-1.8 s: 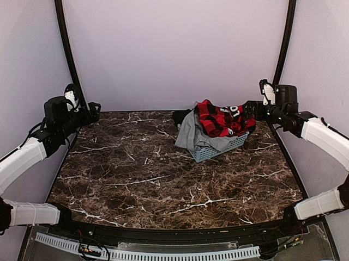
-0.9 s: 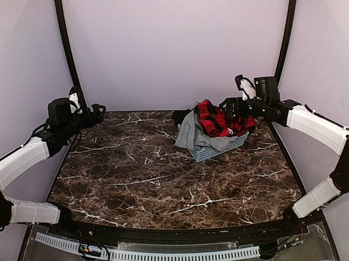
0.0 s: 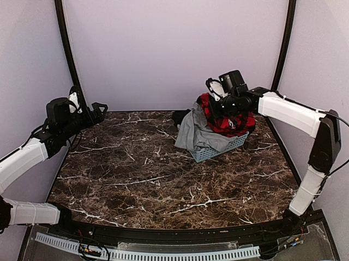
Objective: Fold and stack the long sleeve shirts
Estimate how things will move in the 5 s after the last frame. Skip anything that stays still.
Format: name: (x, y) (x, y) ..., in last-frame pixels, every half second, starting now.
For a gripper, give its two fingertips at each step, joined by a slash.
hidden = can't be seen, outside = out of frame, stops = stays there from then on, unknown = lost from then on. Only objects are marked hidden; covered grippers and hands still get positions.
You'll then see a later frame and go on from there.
red and black plaid shirt: (226, 116) (179, 149) (146, 169) (142, 164) (137, 162) stops
light blue laundry basket: (216, 139) (216, 139) (216, 139) (216, 139) (216, 139) (216, 139) (223, 135) (244, 126) (254, 122) (256, 120) (256, 120)
gray shirt: (203, 129) (204, 129) (204, 128) (204, 128) (204, 128) (204, 128) (212, 122) (235, 111) (246, 107) stops
black garment: (185, 118) (185, 118) (185, 118) (185, 118) (185, 118) (185, 118) (202, 114) (232, 108) hidden hidden hidden
left gripper: (107, 106)/(106, 110) (94, 106)/(96, 113) (84, 106)/(88, 116) (86, 106)/(90, 117) (91, 107)/(94, 118) (96, 108)/(97, 119) (98, 109)/(99, 119) (99, 110)/(99, 121) (100, 111)/(100, 122) (108, 118)/(108, 127) (131, 137)/(130, 146)
right gripper: (211, 109)/(213, 113) (171, 113)/(173, 117) (146, 115)/(147, 118) (147, 117)/(150, 124) (181, 111)/(183, 119) (223, 113)/(225, 119) (245, 122)/(247, 127) (267, 125)/(268, 128) (274, 119)/(276, 122) (274, 111)/(275, 116) (246, 113)/(248, 121)

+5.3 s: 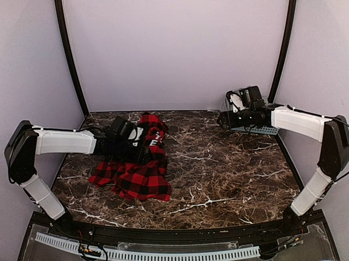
red and black plaid shirt: (136, 162) (137, 163) (139, 163) (163, 163) (193, 165) (222, 167) (224, 167) (209, 171) (205, 182) (207, 186) (209, 184)
left gripper: (150, 152)/(147, 162) (167, 149)/(162, 159) (146, 131)/(145, 139) (137, 137)/(135, 147) (140, 139)/(138, 148) (144, 141)/(142, 149) (143, 142)/(141, 150) (144, 141)/(142, 145) (146, 140)/(145, 143) (175, 181)/(170, 188) (218, 205)/(213, 212)
right gripper: (218, 119)/(221, 127) (193, 145)/(201, 153) (169, 154)/(172, 162) (188, 141)/(190, 145) (192, 154)/(197, 160) (197, 167)/(204, 176) (181, 160)/(184, 165) (196, 145)/(198, 149) (220, 122)/(221, 125) (221, 129)/(222, 133) (222, 127)/(224, 130)

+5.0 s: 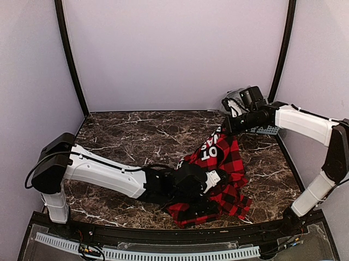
red and black plaid shirt: (209, 184) (209, 184) (205, 181) (202, 179) (202, 179) (201, 179) (200, 178) (194, 171) (180, 164) (173, 160) (173, 161)
left gripper: (218, 206)/(214, 212) (207, 204)/(203, 209) (187, 192)/(184, 195) (189, 192)/(186, 196) (206, 203)/(201, 209) (196, 198)/(193, 202) (179, 185)/(176, 188) (160, 139)/(159, 142) (143, 120)/(142, 123) (138, 117)/(138, 119) (137, 119)/(136, 122)
right gripper: (222, 127)/(224, 130) (225, 129)/(226, 132) (227, 133)/(229, 136) (229, 137)/(230, 140) (229, 139)/(230, 143) (230, 140)/(231, 144) (229, 142)/(231, 145) (219, 147)/(224, 157) (215, 162)/(221, 175) (212, 167)/(216, 178) (213, 163)/(215, 169)

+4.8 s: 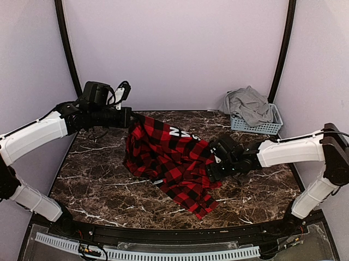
red and black plaid shirt: (173, 160) (173, 161) (187, 150) (190, 158) (184, 164) stops
left gripper: (139, 117)/(138, 120) (134, 121)/(134, 124) (128, 114)/(128, 116) (142, 126)/(141, 129) (143, 129)/(143, 133) (142, 128)/(141, 138) (151, 139)/(150, 151) (155, 139)/(154, 150) (157, 139)/(156, 149) (155, 140)/(154, 149) (154, 144)/(153, 148)
right gripper: (207, 171)/(210, 179) (220, 155)/(221, 158) (242, 113)/(243, 117) (237, 127)/(239, 131) (224, 141)/(225, 144) (221, 141)/(222, 144) stops

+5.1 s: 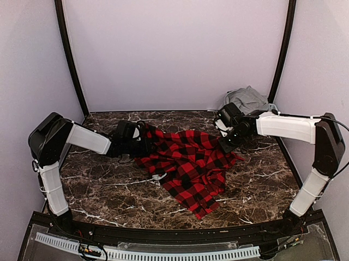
red and black plaid shirt: (185, 164) (182, 159) (179, 154) (177, 154) (175, 157) (175, 159) (175, 161) (176, 163) (178, 165) (178, 165) (178, 159)
left gripper: (153, 145)/(153, 148) (145, 128)/(144, 130) (135, 107)/(135, 110) (132, 107)/(132, 110) (130, 111)/(130, 113) (130, 117)/(129, 119) (130, 124)/(130, 126) (132, 131)/(131, 135) (138, 138)/(137, 145) (141, 143)/(140, 150) (136, 132)/(135, 135)
right gripper: (220, 142)/(222, 145) (223, 138)/(225, 141) (227, 134)/(228, 138) (226, 143)/(228, 146) (225, 154)/(227, 157) (226, 154)/(228, 158) (228, 149)/(229, 153) (230, 145)/(231, 148) (232, 144)/(233, 147) (231, 144)/(232, 147) (234, 134)/(235, 138)

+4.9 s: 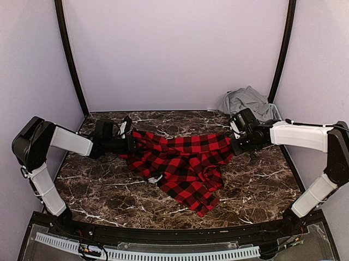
red and black plaid shirt: (178, 165) (176, 137) (176, 124) (160, 121) (108, 159) (129, 151) (155, 142) (161, 156) (160, 160) (160, 160) (162, 157)
left gripper: (139, 143)/(138, 146) (123, 86)/(123, 89) (110, 64)/(110, 67) (71, 47)/(71, 49) (94, 68)/(94, 71) (137, 59)/(137, 61) (151, 61)/(151, 64) (145, 96)/(145, 99) (147, 104)/(147, 107) (145, 102)/(144, 105) (134, 97)/(133, 100)
right gripper: (231, 144)/(232, 147) (246, 96)/(247, 99) (258, 72)/(258, 75) (268, 71)/(269, 75) (239, 120)/(240, 124) (213, 140)/(214, 144) (209, 139)/(210, 142) (207, 154)/(209, 157) (195, 191)/(198, 198) (195, 199)/(198, 204) (204, 178)/(206, 183)

